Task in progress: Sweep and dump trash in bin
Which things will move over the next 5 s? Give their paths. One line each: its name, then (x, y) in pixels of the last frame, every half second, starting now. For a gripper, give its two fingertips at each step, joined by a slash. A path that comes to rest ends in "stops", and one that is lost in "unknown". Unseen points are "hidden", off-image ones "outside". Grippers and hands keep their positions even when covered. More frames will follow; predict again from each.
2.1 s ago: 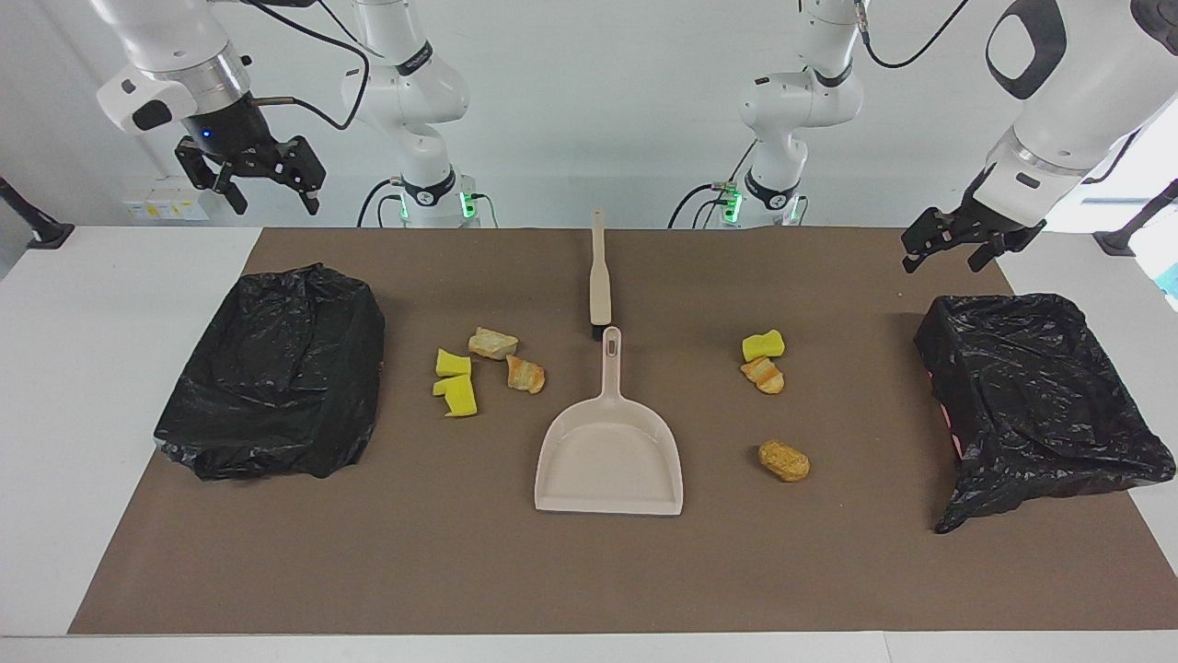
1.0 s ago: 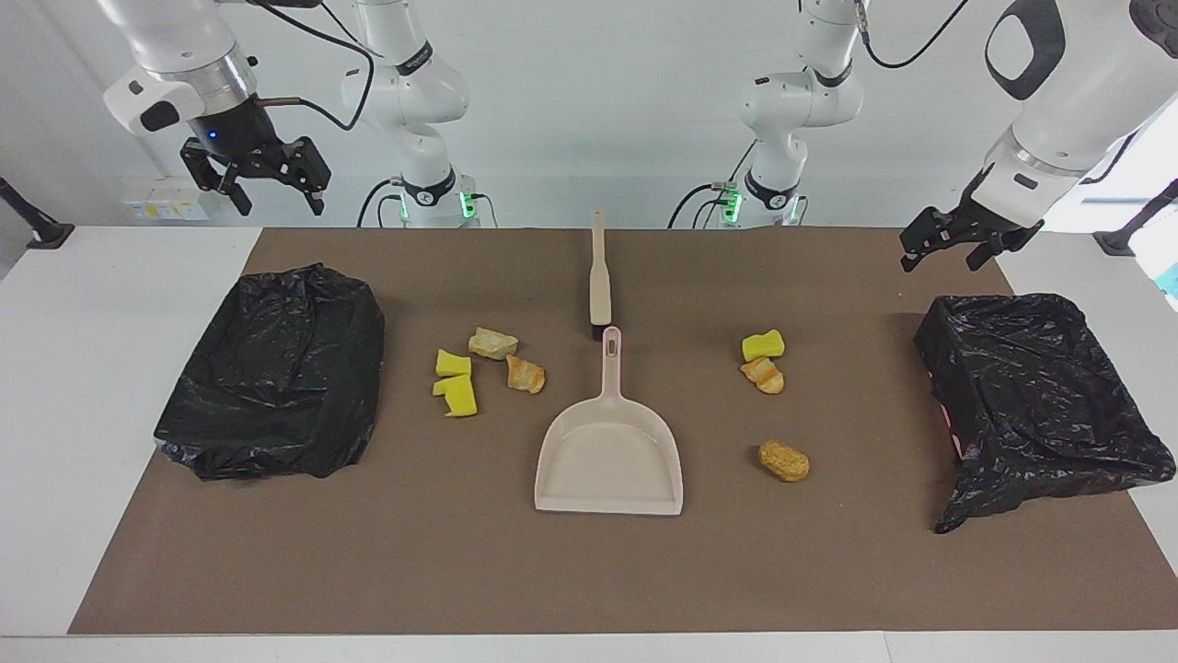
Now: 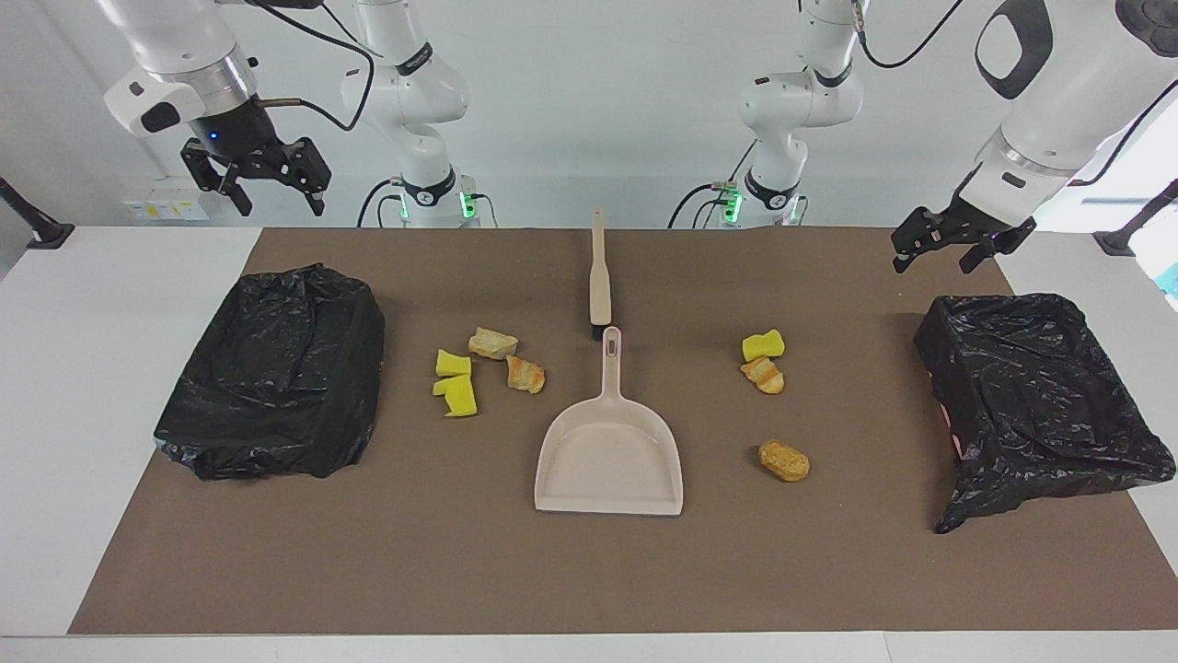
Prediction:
beige hand brush: (600, 284) (600, 284) (600, 284) (600, 284) (600, 284) (600, 284) (600, 284) (609, 289) (651, 306) (725, 328) (773, 314)
robot's left gripper: (902, 267)/(964, 267) (889, 273)/(951, 274) (807, 282)/(868, 290) (695, 274)/(750, 285) (606, 249)/(653, 258) (581, 240)/(623, 248) (580, 240)/(614, 243) (597, 253)/(610, 254) (629, 265)/(642, 264) (693, 289)/(706, 285) (732, 292)/(740, 283)
robot's right gripper: (250, 211)/(317, 211) (250, 212)/(317, 212) (249, 211)/(315, 212) (249, 211)/(315, 213) (250, 211)/(316, 213) (258, 214)/(323, 215) (269, 217)/(334, 218) (271, 217)/(335, 218) (294, 227)/(358, 228) (364, 290)/(426, 291) (476, 344)/(532, 352)

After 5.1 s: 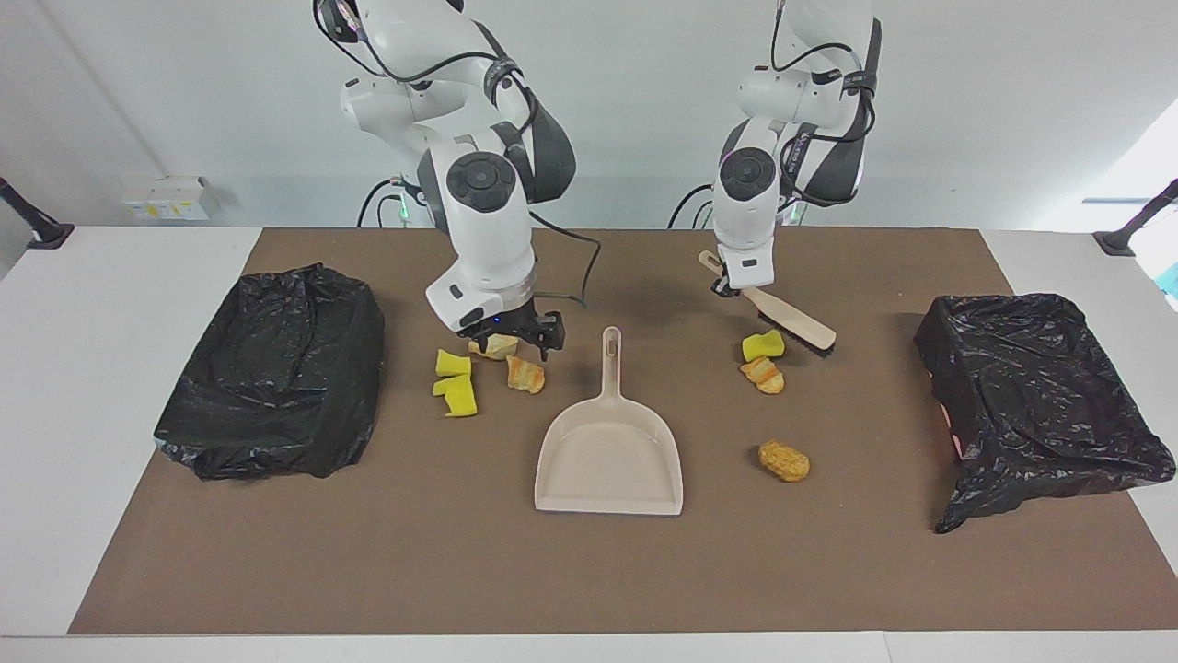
beige dustpan: (609, 451) (609, 451) (609, 451) (610, 451) (611, 449) (613, 425) (611, 367) (602, 338) (596, 327) (612, 327) (628, 330)
beige hand brush: (780, 311) (773, 320) (760, 342) (738, 340) (773, 376) (784, 437) (785, 433) (776, 372) (775, 332) (798, 372) (823, 422)
yellow sponge piece: (762, 344) (756, 347) (726, 351) (698, 348) stops
small croissant piece: (762, 376) (760, 377) (742, 384) (719, 393) stops
golden brown nugget: (784, 460) (784, 460) (784, 460) (784, 460) (784, 460) (784, 460) (785, 457) (782, 430) (771, 430) stops
robot's left gripper: (736, 293)/(743, 283) (734, 299)/(743, 292) (736, 302)/(749, 299) (717, 296)/(729, 295) (761, 324)/(775, 324) (768, 388)/(782, 389) (780, 380)/(794, 382) (781, 319)/(795, 321) (776, 275)/(790, 278) (801, 321)/(815, 323) (824, 382)/(838, 385)
robot's right gripper: (488, 350)/(543, 357) (557, 358)/(610, 363) (577, 365)/(628, 366) (586, 366)/(623, 365) (595, 367)/(612, 366) (556, 348)/(572, 341) (536, 322)/(547, 310) (522, 290)/(531, 279) (520, 290)/(528, 278) (541, 290)/(548, 279) (555, 297)/(562, 286)

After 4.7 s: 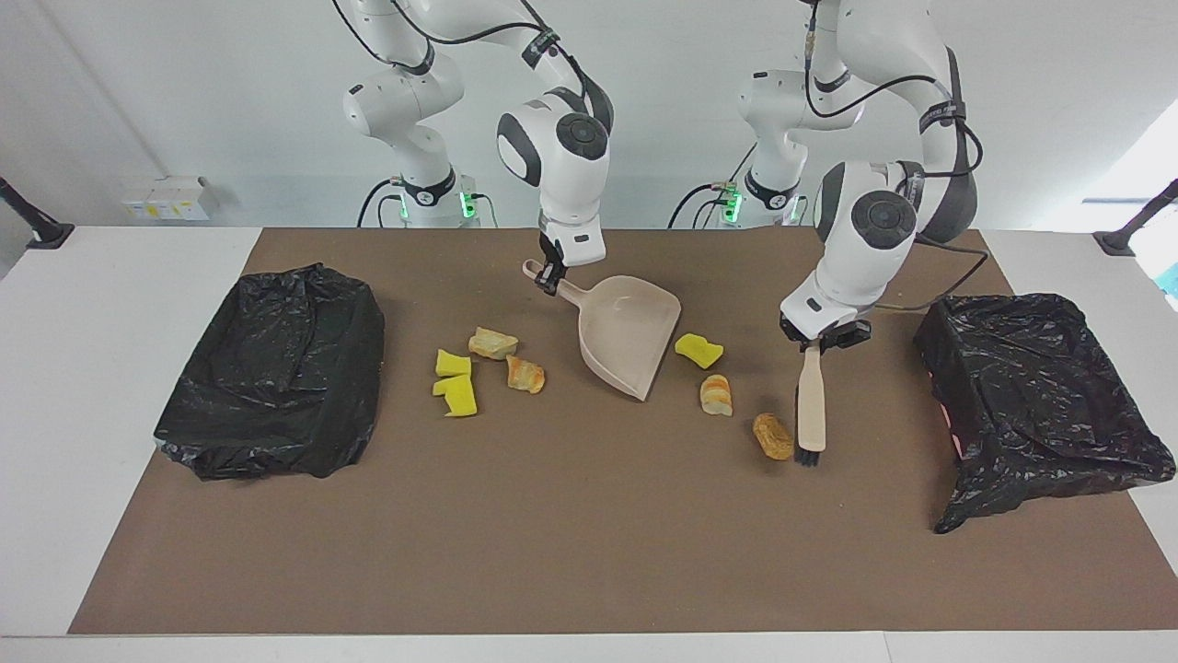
beige dustpan: (622, 328) (632, 331) (635, 330) (635, 330) (635, 330) (632, 330) (613, 332) (541, 334) (397, 331) (287, 318) (249, 311)
beige hand brush: (810, 402) (821, 426) (760, 380) (696, 328) (692, 320) (756, 350) (753, 350) (723, 339) (670, 313) (656, 301) (652, 298)
yellow sponge piece: (698, 350) (698, 350) (701, 348) (676, 311) (654, 306) (651, 306) (636, 308) (572, 308) (438, 302) (330, 291) (293, 287)
small croissant piece: (716, 394) (714, 393) (703, 385) (656, 332) (624, 317) (623, 317) (605, 318) (536, 319) (397, 315) (288, 303) (256, 301)
golden brown nugget: (773, 436) (766, 432) (720, 403) (656, 352) (619, 333) (634, 364) (611, 371) (536, 378) (390, 378) (283, 363) (268, 359)
robot's left gripper: (805, 351)/(820, 353) (825, 381)/(839, 385) (780, 340)/(792, 345) (715, 293)/(726, 298) (706, 280)/(717, 284) (752, 308)/(764, 309) (749, 309)/(762, 309) (707, 300)/(720, 299) (652, 270)/(663, 269) (639, 260)/(660, 259) (670, 294)/(714, 287)
robot's right gripper: (551, 294)/(558, 282) (560, 297)/(568, 286) (564, 297)/(570, 285) (563, 296)/(570, 285) (563, 296)/(570, 285) (562, 296)/(570, 285) (543, 290)/(552, 279) (469, 287)/(481, 276) (302, 286)/(316, 273) (168, 269)/(185, 257) (139, 266)/(151, 252)

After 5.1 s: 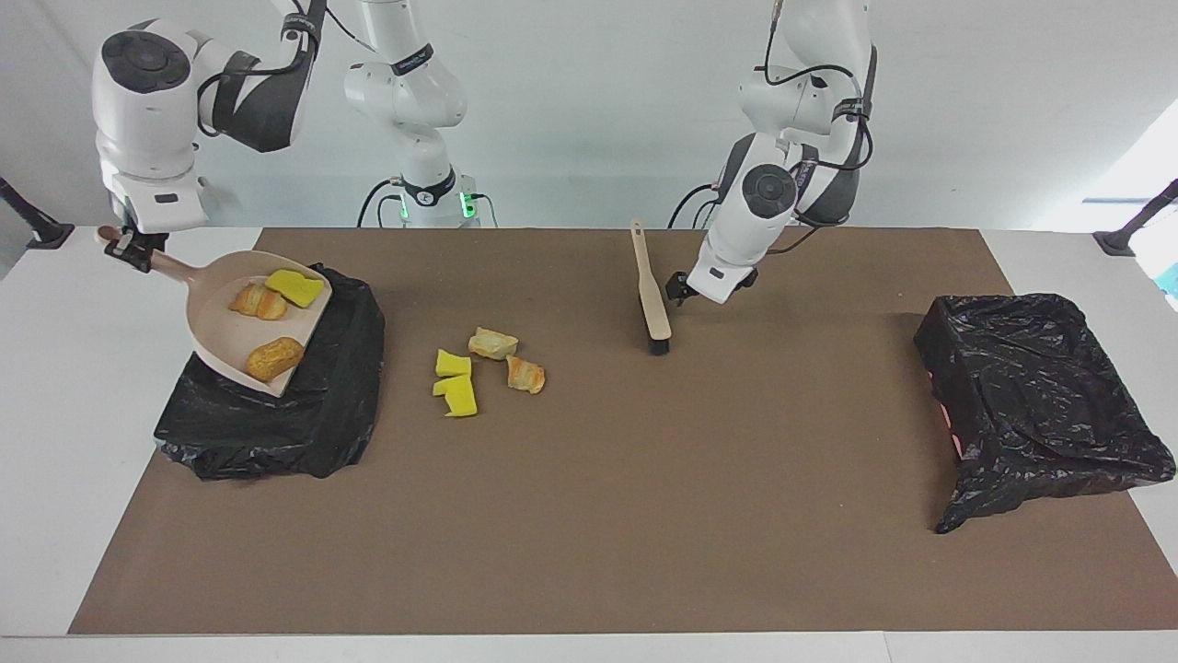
beige dustpan: (250, 311) (245, 313) (239, 309) (285, 300) (378, 326) (499, 407) (617, 462) (661, 471) stops
yellow sponge piece: (294, 287) (329, 300) (326, 308) hidden (315, 311) stops
small croissant piece: (258, 302) (307, 319) (326, 352) hidden hidden (326, 352) stops
golden brown nugget: (274, 359) (307, 392) stops
robot's left gripper: (678, 302)/(722, 294) (748, 356)/(792, 342) (832, 356)/(883, 350) (886, 323)/(943, 323) (894, 279)/(955, 280) (896, 279)/(957, 280) (891, 274)/(952, 275) (886, 272)/(948, 274) (886, 272)/(948, 274) (845, 289)/(907, 296) (771, 327)/(829, 335)
robot's right gripper: (140, 267)/(152, 253) (138, 271)/(148, 256) (132, 267)/(141, 252) (153, 217)/(167, 204) (306, 242)/(325, 235) (476, 309)/(495, 308) (609, 373)/(628, 373) (647, 388)/(664, 387) (635, 363)/(685, 362) (609, 272)/(664, 268) (608, 237)/(656, 231)

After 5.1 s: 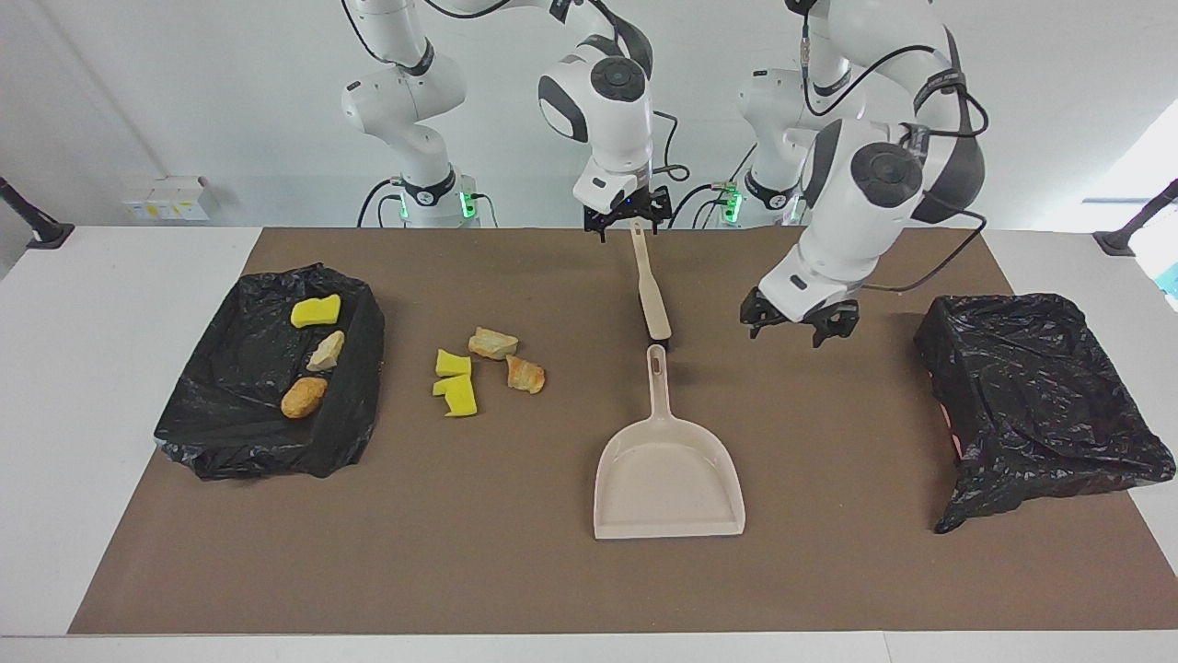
beige dustpan: (666, 473) (666, 473) (668, 474) (672, 476) (693, 479) (746, 475) (756, 445) (724, 404) (654, 374) (637, 359) (626, 350)
beige hand brush: (652, 298) (652, 298) (652, 298) (652, 298) (649, 298) (615, 291) (529, 300) (419, 338) (425, 357) (490, 345) (564, 336)
pale bread chunk: (491, 343) (491, 343) (491, 343) (491, 343) (491, 343) (491, 343) (491, 343) (491, 343) (491, 343) (524, 326) (555, 317)
orange crust bread piece: (525, 374) (525, 374) (525, 374) (525, 374) (525, 374) (525, 374) (525, 374) (525, 374) (525, 374) (545, 372) (631, 352)
small yellow sponge piece: (453, 363) (453, 363) (453, 363) (453, 363) (453, 363) (453, 363) (453, 363) (453, 363) (453, 363) (516, 350) (600, 327)
notched yellow sponge piece: (456, 396) (456, 396) (456, 396) (456, 396) (456, 396) (456, 396) (456, 396) (456, 396) (456, 396) (511, 391) (606, 355)
robot's left gripper: (755, 336)/(812, 343) (678, 372)/(733, 375) (630, 389)/(681, 389) (644, 394)/(674, 394) (667, 400)/(684, 399) (738, 393)/(757, 394) (800, 364)/(818, 374) (804, 362)/(813, 378) (729, 355)/(732, 370) (707, 333)/(711, 347) (689, 321)/(693, 333)
robot's right gripper: (605, 240)/(653, 232) (626, 246)/(669, 235) (621, 254)/(660, 244) (627, 256)/(653, 249) (630, 259)/(641, 256) (602, 248)/(614, 245) (518, 241)/(531, 241) (421, 280)/(435, 282) (423, 300)/(436, 301) (488, 293)/(501, 293) (567, 290)/(579, 289)

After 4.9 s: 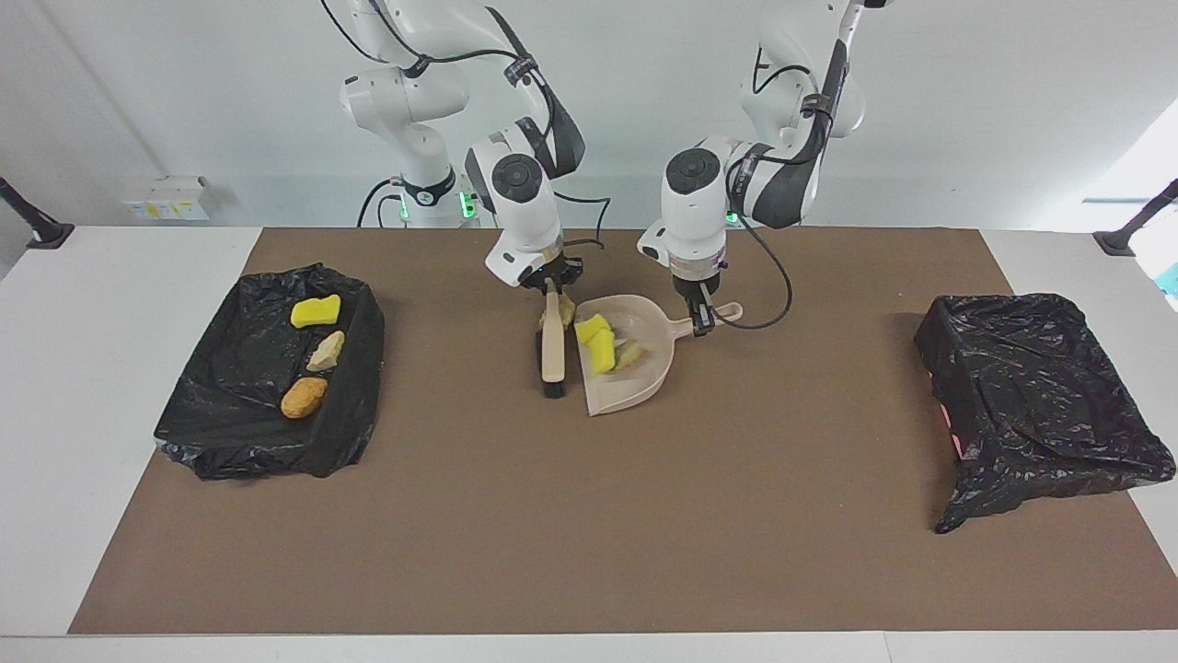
beige dustpan: (628, 350) (622, 352) (631, 355) (630, 343) (624, 339) (628, 343) (664, 368) (727, 382) (809, 388) (917, 368) (1007, 346)
beige hand brush: (552, 339) (594, 330) (523, 289) (530, 291) (576, 296) (594, 291) (584, 267) (587, 267) stops
pale bread chunk: (556, 315) (554, 322) (556, 322) (558, 322) (587, 322) (613, 328) (643, 351) (706, 363) (789, 367) (892, 348) (978, 325)
orange crust bread piece: (628, 354) (640, 348) (650, 354) (648, 341) (642, 335) (646, 346) (684, 374) (752, 389) (837, 395) (942, 377) (1031, 355)
small yellow sponge piece: (591, 328) (624, 324) (631, 330) (633, 315) (624, 311) (640, 326) (677, 350) (741, 361) (824, 367) (930, 351) (1020, 330)
notched yellow sponge piece: (600, 352) (624, 363) (628, 372) (624, 357) (620, 352) (622, 366) (663, 396) (732, 414) (818, 421) (926, 399) (1012, 374)
robot's left gripper: (695, 322)/(700, 335) (687, 325)/(691, 338) (698, 332)/(702, 345) (698, 323)/(700, 335) (689, 311)/(693, 323) (694, 319)/(698, 331) (734, 348)/(739, 362) (800, 359)/(808, 374) (894, 364)/(903, 380) (1012, 359)/(1023, 375) (1118, 327)/(1128, 343)
robot's right gripper: (546, 293)/(559, 292) (590, 279)/(603, 278) (524, 235)/(537, 236) (531, 241)/(543, 242) (579, 245)/(591, 244) (594, 237)/(606, 236) (586, 215)/(598, 215) (583, 214)/(595, 214) (593, 225)/(604, 225) (578, 228)/(618, 227) (547, 236)/(595, 237)

